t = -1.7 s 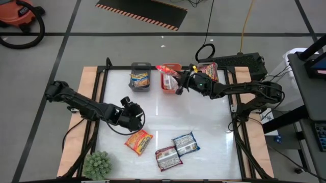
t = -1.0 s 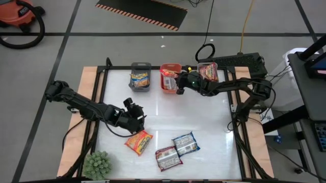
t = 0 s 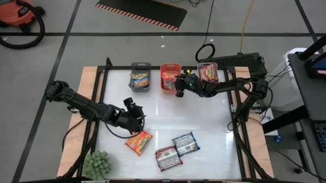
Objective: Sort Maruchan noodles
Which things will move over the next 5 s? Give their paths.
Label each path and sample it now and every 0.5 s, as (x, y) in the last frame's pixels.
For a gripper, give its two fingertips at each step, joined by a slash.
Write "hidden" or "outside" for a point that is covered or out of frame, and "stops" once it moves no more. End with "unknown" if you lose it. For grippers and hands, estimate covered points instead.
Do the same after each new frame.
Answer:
blue noodle packet: (185, 144) (185, 144) (185, 144) (185, 144) (185, 144) (185, 144) (185, 144) (185, 143) (183, 142) (181, 141) (180, 139)
robot's left gripper: (143, 107)/(145, 115) (143, 107)/(145, 115) (143, 107)/(145, 115) (143, 116)/(144, 124) (143, 117)/(144, 125) (146, 121)/(147, 129) (147, 120)/(148, 128) (150, 115)/(152, 123) (150, 118)/(151, 126) (149, 119)/(150, 127) (148, 120)/(149, 128)
robot's right gripper: (173, 81)/(174, 76) (174, 84)/(176, 79) (172, 81)/(174, 78) (172, 93)/(173, 91) (178, 120)/(178, 118) (187, 142)/(187, 140) (195, 155)/(195, 152) (199, 154)/(200, 149) (193, 148)/(195, 141) (193, 141)/(195, 134) (190, 139)/(190, 133)

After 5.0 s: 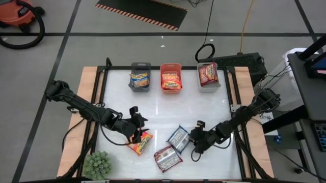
blue noodle packet: (180, 139) (176, 127) (172, 115) (172, 100) (172, 95) (172, 96) (172, 95) (171, 94) (169, 92) (164, 86) (151, 73)
robot's left gripper: (148, 120)/(149, 128) (148, 116)/(149, 124) (149, 113)/(150, 121) (153, 98)/(155, 106) (162, 92)/(164, 101) (160, 87)/(164, 99) (165, 93)/(167, 106) (167, 90)/(171, 100) (168, 91)/(170, 96) (163, 88)/(165, 93) (145, 72)/(147, 76)
robot's right gripper: (190, 139)/(190, 133) (182, 129)/(182, 128) (176, 108)/(176, 108) (178, 90)/(178, 90) (179, 83)/(179, 83) (177, 85)/(177, 85) (177, 84)/(177, 84) (176, 86)/(176, 86) (176, 85)/(176, 85) (177, 83)/(178, 81) (181, 78)/(183, 75)

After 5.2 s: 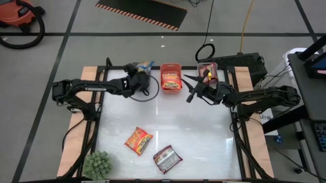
blue noodle packet: (144, 68) (140, 67) (138, 67) (139, 70) (141, 73) (141, 76) stops
robot's left gripper: (138, 68)/(140, 72) (130, 68)/(133, 72) (131, 69)/(134, 73) (133, 71)/(138, 77) (135, 79)/(139, 85) (138, 76)/(142, 83) (147, 77)/(149, 80) (145, 78)/(146, 80) (142, 82)/(143, 84) (146, 100)/(147, 102) (144, 113)/(145, 115)
robot's right gripper: (182, 78)/(184, 75) (182, 78)/(184, 75) (182, 78)/(184, 75) (182, 78)/(184, 75) (182, 78)/(184, 75) (182, 78)/(184, 75) (182, 78)/(184, 75) (181, 80)/(183, 76) (178, 89)/(179, 85) (170, 117)/(170, 113) (161, 138)/(160, 134)

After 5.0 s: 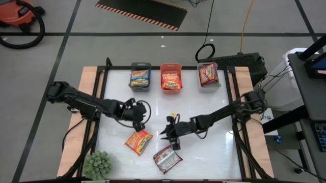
orange noodle packet: (139, 141) (139, 141) (138, 141) (138, 140) (137, 140) (138, 137) (143, 121) (147, 113) (149, 112) (151, 109) (153, 106)
robot's left gripper: (144, 113)/(145, 115) (140, 127)/(140, 130) (136, 135)/(137, 137) (134, 138)/(135, 141) (137, 132)/(138, 135) (139, 127)/(140, 130) (141, 120)/(142, 123) (142, 106)/(144, 116) (142, 105)/(142, 116) (148, 103)/(148, 113) (151, 99)/(152, 109)
robot's right gripper: (161, 138)/(160, 134) (154, 144)/(153, 137) (151, 140)/(152, 134) (150, 137)/(150, 129) (148, 139)/(146, 133) (145, 131)/(145, 131) (148, 118)/(148, 118) (154, 112)/(154, 112) (153, 108)/(153, 108) (152, 101)/(152, 101) (151, 99)/(151, 99)

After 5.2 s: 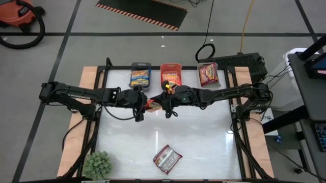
orange noodle packet: (152, 105) (153, 104) (153, 103) (153, 103) (153, 107) (153, 112) (153, 112) (152, 106) (156, 92) (158, 84) (159, 79)
robot's left gripper: (151, 101)/(152, 107) (151, 101)/(151, 105) (149, 97)/(149, 102) (150, 100)/(150, 105) (151, 103)/(152, 108) (151, 111)/(151, 116) (150, 112)/(151, 118) (147, 101)/(149, 111) (140, 93)/(142, 103) (137, 91)/(139, 101) (135, 91)/(138, 100)
robot's right gripper: (151, 99)/(151, 99) (153, 99)/(153, 97) (161, 99)/(162, 91) (159, 107)/(160, 95) (157, 110)/(157, 101) (157, 116)/(157, 112) (157, 117)/(157, 112) (157, 109)/(158, 104) (161, 96)/(162, 92) (162, 89)/(163, 86) (163, 86)/(164, 83)

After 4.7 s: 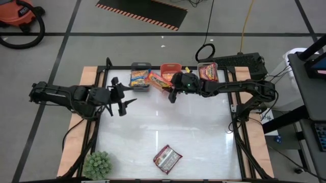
orange noodle packet: (158, 82) (159, 77) (161, 76) (163, 75) (167, 73) (173, 72) (175, 72) (171, 74) stops
robot's right gripper: (163, 87)/(164, 84) (163, 82)/(164, 79) (164, 80)/(166, 77) (166, 82)/(168, 79) (169, 79)/(171, 77) (175, 79)/(178, 78) (175, 78)/(178, 77) (172, 79)/(174, 78) (169, 80)/(172, 79) (170, 81)/(174, 79) (171, 80)/(175, 79)

